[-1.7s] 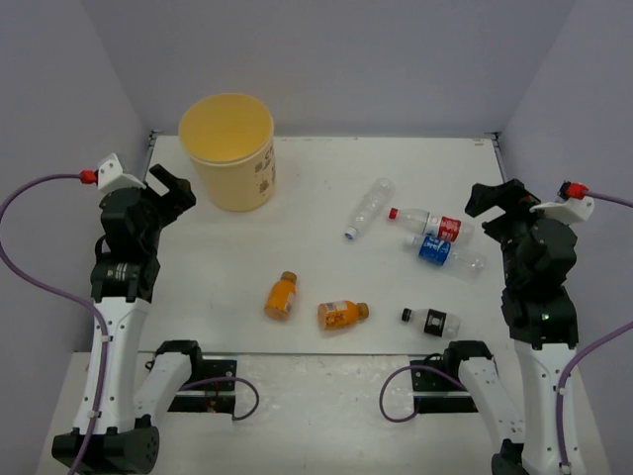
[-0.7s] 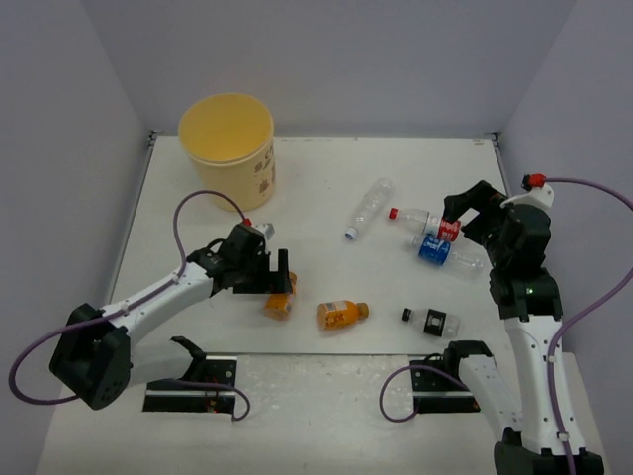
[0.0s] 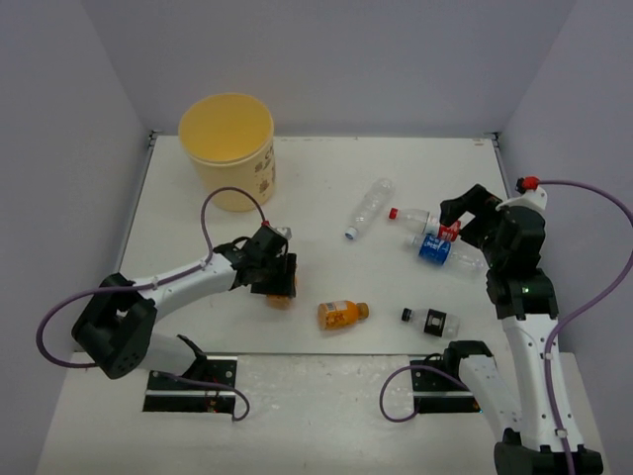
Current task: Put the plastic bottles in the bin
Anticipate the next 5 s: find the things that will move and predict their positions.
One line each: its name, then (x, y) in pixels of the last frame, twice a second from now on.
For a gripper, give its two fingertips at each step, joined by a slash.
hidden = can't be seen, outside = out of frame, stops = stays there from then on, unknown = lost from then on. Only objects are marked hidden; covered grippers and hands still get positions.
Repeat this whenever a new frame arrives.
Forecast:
orange juice bottle: (282, 285) (245, 149) (226, 119) (229, 145) (235, 158) stops
clear unlabelled bottle: (369, 208) (369, 208) (369, 208) (369, 208) (369, 208) (370, 208) (370, 208) (348, 207) (318, 223) (295, 216) (241, 145)
robot's left gripper: (274, 291)/(294, 293) (265, 154)/(289, 153) (206, 109)/(230, 102) (190, 103)/(226, 90) (190, 145)/(227, 134) (207, 191)/(241, 183) (204, 193)/(238, 185) (238, 196)/(267, 195) (284, 205)/(310, 209) (292, 191)/(306, 193) (213, 112)/(232, 105)
robot's right gripper: (445, 202)/(476, 219) (441, 203)/(471, 220) (432, 202)/(462, 218) (417, 203)/(447, 217) (377, 197)/(408, 210) (356, 206)/(382, 224) (360, 218)/(376, 228) (335, 213)/(353, 214) (300, 248)/(308, 236) (300, 244)/(317, 225) (374, 206)/(406, 198)

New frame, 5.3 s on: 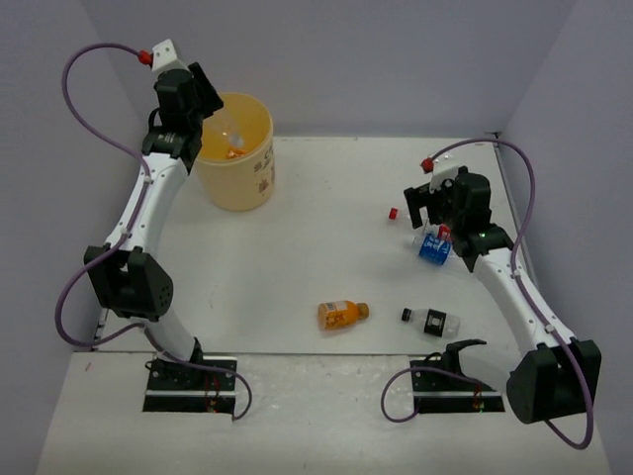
clear unlabelled bottle: (223, 124) (234, 145) hidden hidden hidden hidden hidden hidden hidden hidden hidden
red-label bottle: (432, 224) (432, 224) (432, 224) (431, 214) (431, 205) (413, 201) (352, 191) (315, 197) (294, 177) (239, 129) (217, 151)
robot's left gripper: (194, 98)/(213, 89) (193, 104)/(227, 92) (209, 125)/(243, 123) (212, 141)/(245, 139) (207, 141)/(241, 138) (207, 139)/(241, 138) (279, 152)/(307, 160) (300, 161)/(317, 164) (297, 157)/(308, 159) (182, 79)/(196, 72) (180, 81)/(217, 67)
robot's right gripper: (410, 206)/(444, 191) (426, 218)/(457, 201) (439, 231)/(470, 219) (437, 232)/(465, 222) (444, 220)/(457, 215) (447, 207)/(460, 201) (375, 189)/(387, 182) (321, 222)/(330, 212) (318, 219)/(340, 201) (346, 217)/(375, 206) (364, 230)/(396, 225)

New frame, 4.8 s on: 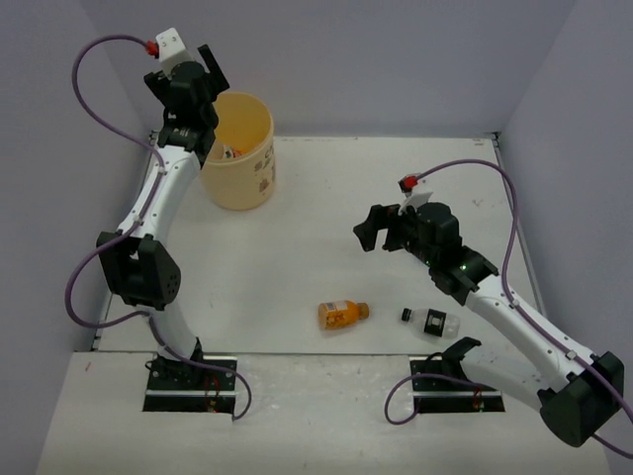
orange juice bottle: (342, 315) (342, 315) (342, 315) (342, 315) (338, 308) (319, 218) (230, 118) (229, 149) (231, 155) stops
robot's left gripper: (174, 86)/(209, 69) (220, 69)/(259, 69) (326, 204)/(349, 225) (335, 290)/(354, 312) (336, 303)/(350, 318) (325, 233)/(346, 244) (215, 102)/(242, 96) (204, 106)/(241, 98) (212, 116)/(250, 110) (271, 208)/(302, 212) (272, 210)/(302, 216)
robot's right gripper: (356, 227)/(387, 221) (381, 221)/(412, 224) (403, 221)/(435, 229) (404, 226)/(437, 234) (408, 228)/(441, 235) (411, 227)/(445, 236) (416, 226)/(450, 235) (418, 226)/(453, 235) (418, 233)/(455, 233) (418, 255)/(449, 239) (428, 264)/(457, 250)

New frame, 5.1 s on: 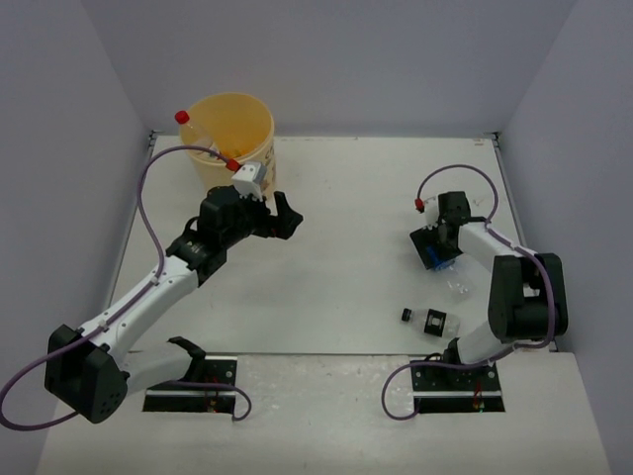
blue-label bottle: (445, 266) (445, 254) (399, 201) (379, 202) (366, 202) (350, 197) (348, 201) (315, 173) (246, 90) (229, 138) hidden
robot's left gripper: (271, 210)/(301, 216) (267, 208)/(298, 214) (293, 212)/(316, 223) (342, 209)/(355, 232) (358, 215)/(363, 241) (352, 207)/(362, 233) (357, 212)/(361, 220) (318, 182)/(330, 188) (244, 103)/(260, 101) (200, 111)/(236, 103) (219, 135)/(253, 132)
robot's right gripper: (429, 264)/(459, 250) (427, 250)/(445, 242) (399, 179)/(415, 178) (362, 182)/(369, 186) (352, 183)/(360, 183) (335, 179)/(341, 175) (337, 183)/(346, 177) (384, 163)/(412, 172) (397, 226)/(427, 243) (407, 284)/(437, 308) (413, 305)/(436, 337)

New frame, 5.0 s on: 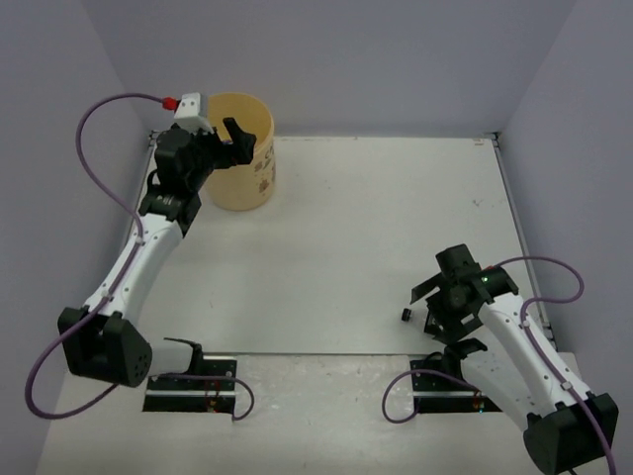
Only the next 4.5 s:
small black-label bottle: (432, 322) (429, 315) (412, 262) (384, 218) (360, 209) (360, 205) (317, 174) (247, 120) (239, 116) (255, 142)
robot's left gripper: (220, 138)/(254, 136) (218, 155)/(251, 160) (229, 160)/(259, 164) (331, 212)/(345, 230) (352, 218)/(366, 234) (361, 221)/(366, 227) (332, 191)/(342, 195) (231, 112)/(243, 109) (221, 125)/(255, 119) (193, 145)/(230, 137)
robot's right gripper: (414, 304)/(435, 337) (428, 300)/(442, 327) (420, 263)/(433, 275) (374, 198)/(383, 202) (356, 200)/(360, 204) (359, 197)/(371, 205) (423, 177)/(446, 194) (423, 194)/(448, 214) (423, 197)/(449, 217) (420, 207)/(447, 225)

